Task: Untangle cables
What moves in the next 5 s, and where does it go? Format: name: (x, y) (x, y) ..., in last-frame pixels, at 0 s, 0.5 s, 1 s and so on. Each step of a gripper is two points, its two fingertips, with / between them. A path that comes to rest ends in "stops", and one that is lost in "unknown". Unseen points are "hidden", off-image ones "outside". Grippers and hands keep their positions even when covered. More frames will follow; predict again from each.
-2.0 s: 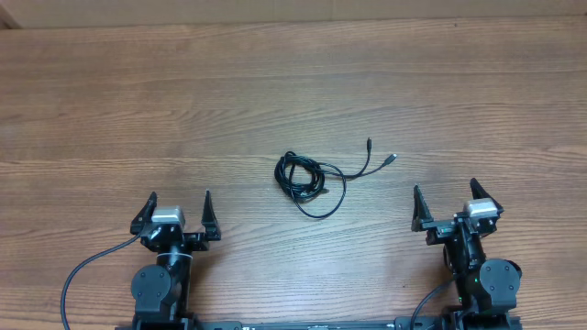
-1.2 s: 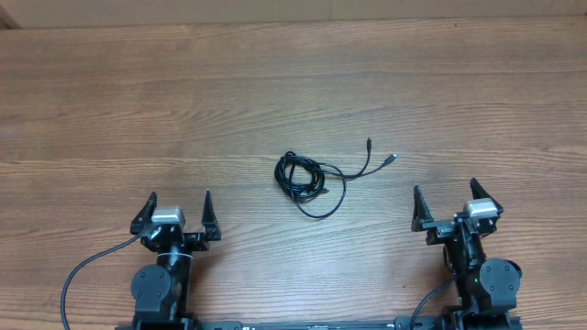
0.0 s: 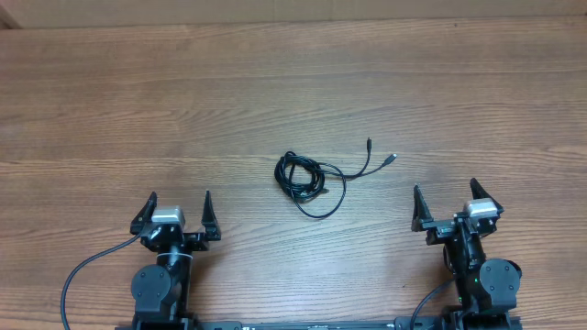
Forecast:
tangled black cable bundle: (314, 179) (314, 179) (314, 179) (314, 179) (314, 179) (314, 179) (314, 179) (314, 179) (314, 179) (312, 182) (306, 190)
robot's left gripper: (158, 193)/(208, 193) (158, 193)/(208, 192) (171, 187)/(220, 194) (162, 190)/(215, 197) (161, 183)/(214, 187) (192, 168)/(238, 175) (226, 178)/(262, 182) (235, 189)/(260, 183) (252, 186)/(283, 176) (266, 188)/(290, 180) (278, 191)/(279, 191)

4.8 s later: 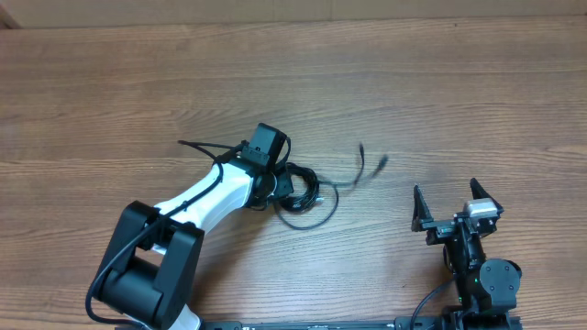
tangled black cable bundle: (310, 188) (300, 194) (308, 191) (312, 190) (312, 193) (311, 198) (303, 216) (303, 214) (303, 214) (303, 215) (303, 203)
robot's left gripper: (276, 192)/(282, 190) (271, 201)/(272, 200) (267, 214)/(293, 189) (248, 196)/(272, 185) (265, 198)/(274, 194) (272, 197)/(272, 197) (270, 183)/(270, 183) (251, 183)/(252, 183) (233, 193)/(266, 181) (260, 203)/(276, 206) (269, 209)/(271, 209)

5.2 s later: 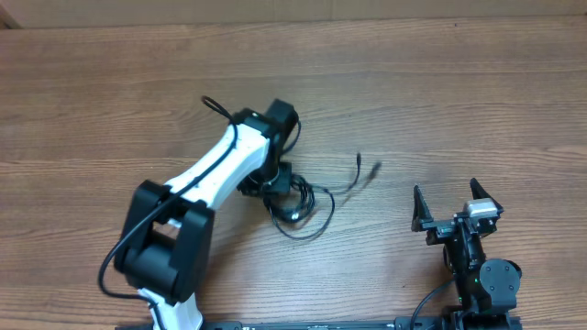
tangled black cable bundle: (303, 197) (277, 171) (264, 176) (281, 181) (294, 184) (294, 182) (296, 183) (302, 184) (309, 184) (313, 189) (311, 218)
robot's left gripper: (267, 195)/(270, 195) (221, 182)/(224, 180) (218, 208)/(221, 206) (245, 212)/(248, 210) (250, 209)/(253, 207) (251, 207)/(254, 205) (252, 207)/(254, 205) (255, 199)/(258, 199) (260, 193)/(263, 193) (271, 195)/(274, 194) (266, 195)/(271, 193)
robot's right gripper: (418, 187)/(469, 180) (418, 187)/(469, 180) (418, 187)/(469, 180) (418, 187)/(469, 180) (394, 200)/(427, 187) (379, 223)/(379, 221) (382, 217)/(389, 223) (379, 213)/(395, 217) (337, 227)/(352, 225) (320, 221)/(335, 226) (334, 228)/(335, 228)

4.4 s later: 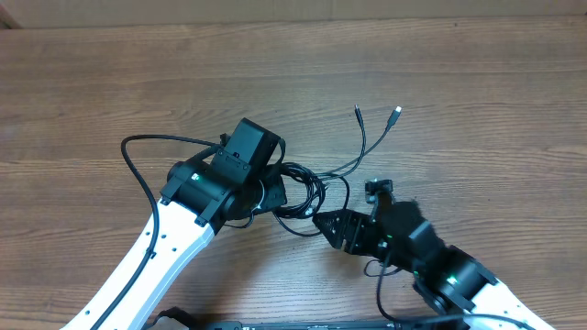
tangled black cable bundle: (314, 183) (311, 212) (309, 241) (310, 255) (311, 255) (309, 247) (309, 213) (313, 168) (303, 175) (294, 183) (290, 188)
robot's left gripper: (270, 196)/(273, 195) (268, 196)/(271, 195) (256, 191)/(271, 186) (245, 198)/(274, 187) (254, 268)/(280, 253) (278, 271)/(292, 256) (277, 202)/(278, 201) (278, 160)/(279, 160) (256, 166)/(257, 167) (259, 162)/(260, 162) (261, 163)/(262, 163)
robot's right gripper: (316, 218)/(334, 221) (336, 227)/(340, 229) (320, 244)/(320, 244) (330, 258)/(330, 258) (339, 240)/(339, 240) (337, 239)/(337, 239) (323, 247)/(323, 247) (337, 244)/(355, 239) (312, 226)/(347, 205) (288, 213)/(319, 187) (292, 215)/(300, 207)

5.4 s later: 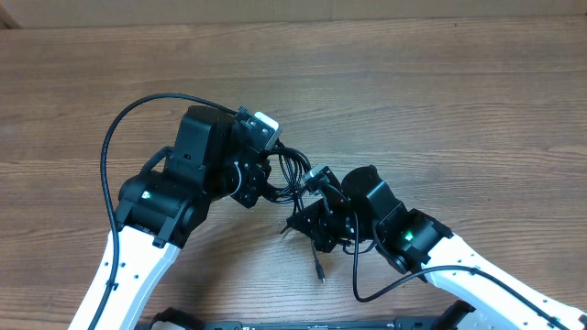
tangled black cable bundle: (293, 190) (295, 192) (301, 190) (307, 187) (314, 183) (320, 204) (326, 224) (330, 238) (316, 244) stops
robot's left gripper: (263, 161)/(265, 162) (260, 161)/(261, 161) (280, 170)/(281, 171) (296, 197)/(297, 198) (302, 193)/(303, 194) (294, 190)/(295, 191) (291, 219)/(291, 221) (304, 233)/(304, 234) (292, 237)/(292, 238) (294, 238)/(294, 239) (294, 247)/(294, 248)
robot's right gripper: (290, 222)/(290, 222) (291, 228)/(291, 228) (296, 195)/(297, 195) (298, 180)/(298, 180) (297, 185)/(322, 178) (322, 218)/(351, 202) (332, 215)/(369, 182) (314, 229)/(344, 188) (295, 237)/(319, 198) (322, 252)/(345, 203) (298, 218)/(327, 179)

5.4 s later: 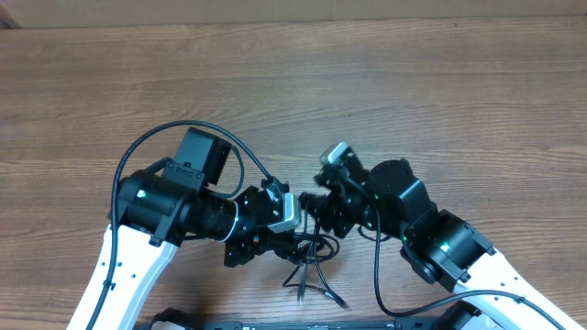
tangled black cable bundle: (312, 248) (318, 229) (312, 198) (318, 172) (327, 164) (328, 163) (325, 168) (330, 169) (315, 168) (265, 165) (264, 174)
robot's left gripper: (296, 245)/(296, 246) (300, 246)/(300, 247) (308, 191)/(309, 191) (312, 162)/(313, 162) (321, 154)/(322, 154) (313, 158)/(323, 151) (294, 165)/(326, 145) (296, 164)/(320, 140) (311, 159)/(311, 158) (268, 128)/(268, 128) (266, 139)/(267, 139)
robot's right gripper: (300, 194)/(318, 177) (394, 129)/(440, 136) (363, 192)/(400, 202) (356, 185)/(379, 217) (342, 158)/(352, 202) (337, 171)/(337, 172) (337, 170)/(337, 170) (342, 165)/(342, 165) (351, 174)/(354, 176) (384, 196)/(385, 197) (345, 194)/(376, 218)

